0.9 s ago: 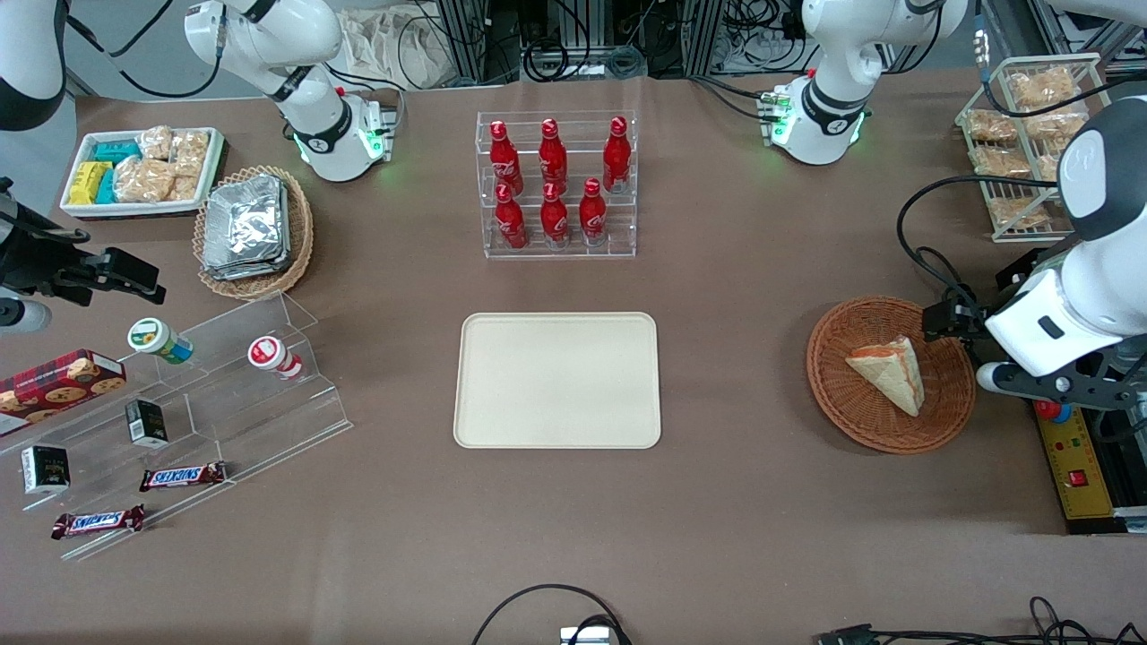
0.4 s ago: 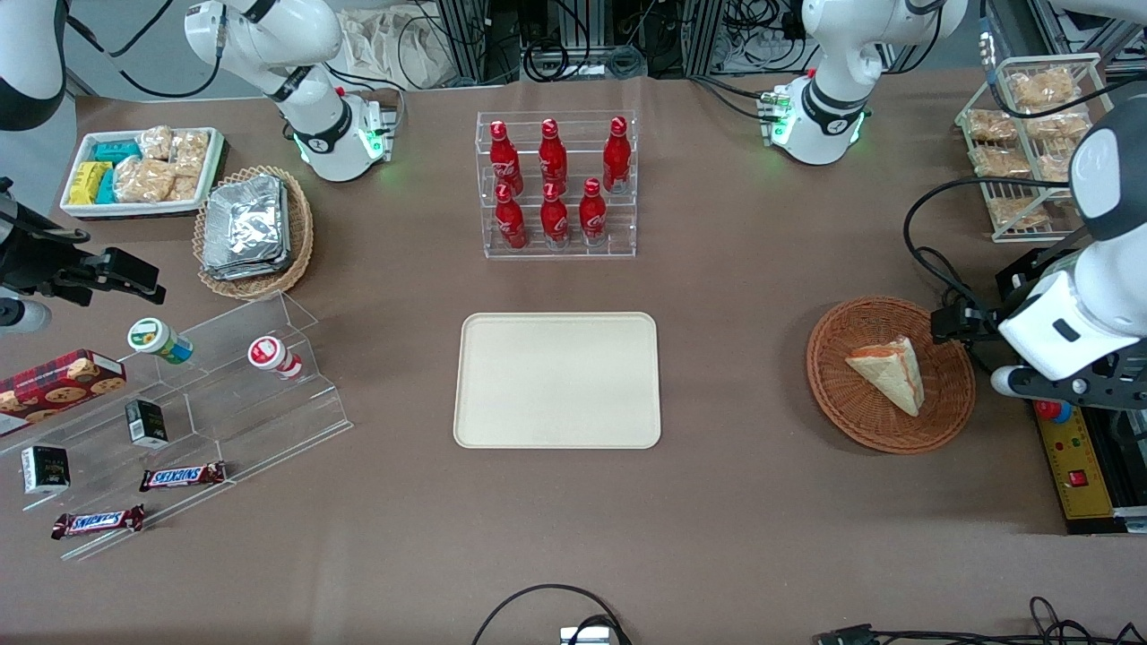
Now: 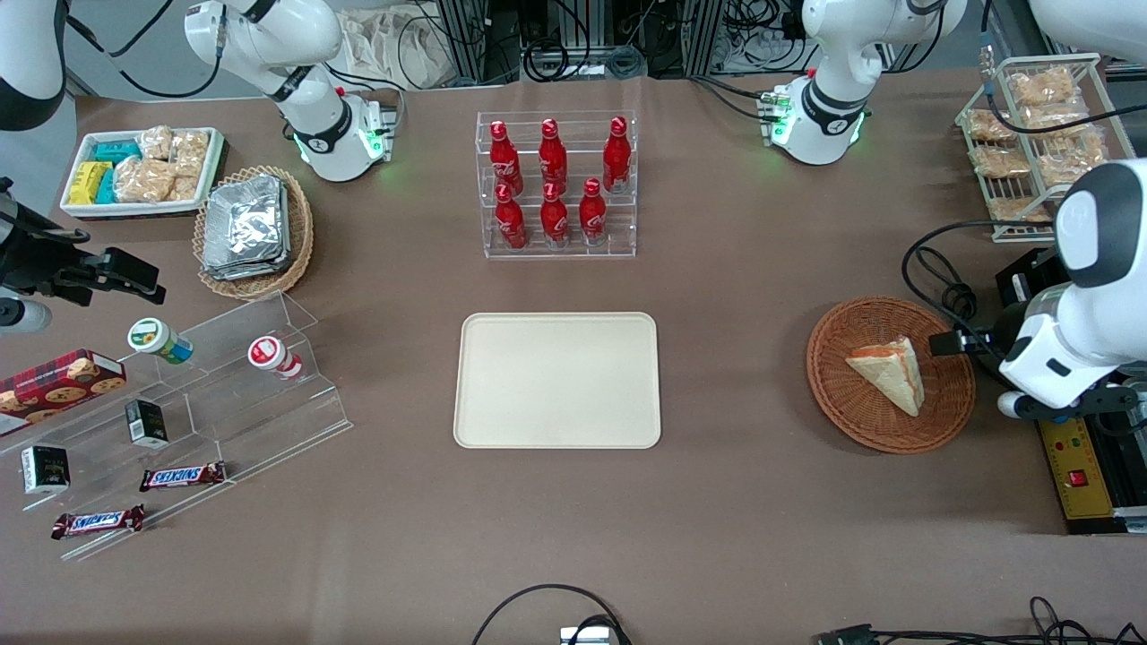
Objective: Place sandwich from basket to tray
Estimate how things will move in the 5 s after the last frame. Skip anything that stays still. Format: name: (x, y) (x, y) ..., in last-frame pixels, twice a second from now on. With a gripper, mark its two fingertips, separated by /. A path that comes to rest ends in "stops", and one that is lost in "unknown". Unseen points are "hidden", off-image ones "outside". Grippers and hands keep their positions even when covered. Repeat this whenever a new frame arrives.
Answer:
triangular wrapped sandwich: (891, 373) (891, 373) (891, 373) (891, 373) (897, 376) (911, 382) (835, 388) (746, 394) hidden hidden hidden
gripper: (936, 348)/(1000, 340) (909, 372)/(958, 351) (883, 369)/(922, 344) (880, 380)/(911, 347) (885, 386)/(898, 366) (909, 383)/(918, 372) (868, 389)/(878, 383) (727, 373)/(739, 372) (642, 388)/(653, 387) (620, 378)/(630, 377) (604, 384)/(648, 381)

